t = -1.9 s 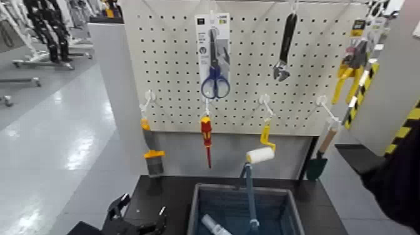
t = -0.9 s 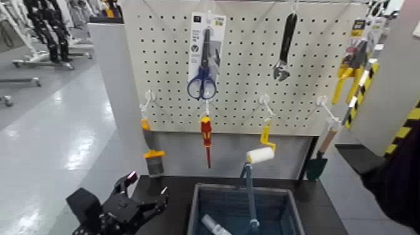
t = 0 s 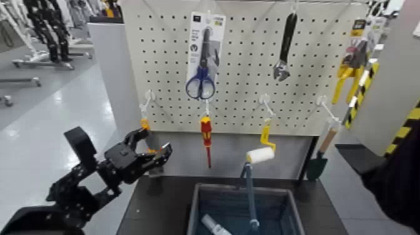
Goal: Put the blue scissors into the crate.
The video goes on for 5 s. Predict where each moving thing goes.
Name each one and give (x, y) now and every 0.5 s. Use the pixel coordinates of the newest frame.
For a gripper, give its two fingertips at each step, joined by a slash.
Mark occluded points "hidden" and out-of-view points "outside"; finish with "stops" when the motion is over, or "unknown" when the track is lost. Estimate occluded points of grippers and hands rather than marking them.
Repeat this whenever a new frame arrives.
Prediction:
blue scissors in card packaging: (204, 56) (214, 56) (214, 56) (214, 56) (213, 56) (213, 56) (213, 54) (214, 51) (212, 46) (213, 36) (224, 37)
robot's left gripper: (148, 133)/(170, 148) (160, 115)/(181, 132) (167, 94)/(187, 113) (180, 74)/(198, 94) (191, 58)/(208, 80) (204, 51)/(218, 71) (213, 54)/(217, 59) (214, 54)/(215, 55) (213, 51)/(214, 52) (210, 33)/(211, 34) (224, 36)/(224, 37)

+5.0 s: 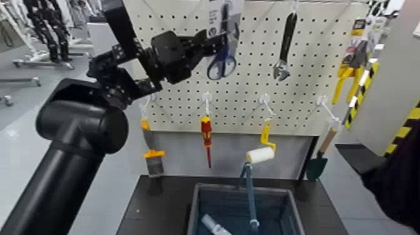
blue scissors in card packaging: (224, 37) (229, 78) (232, 117) (232, 151) (228, 166) (227, 180) (227, 190) (225, 196) (223, 212) (222, 219) (222, 219)
robot's left gripper: (224, 36)/(224, 37) (230, 75)/(231, 76) (232, 123)/(232, 124) (232, 151)/(232, 152) (228, 165)/(229, 165) (228, 178)/(228, 179) (227, 187)/(228, 188) (226, 188)/(227, 190) (219, 182)/(229, 195) (211, 177)/(226, 197) (180, 174)/(204, 196)

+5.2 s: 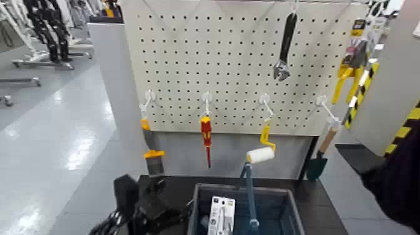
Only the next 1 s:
robot's left gripper: (165, 184)/(193, 204) (132, 206)/(169, 221) (118, 221)/(161, 231)

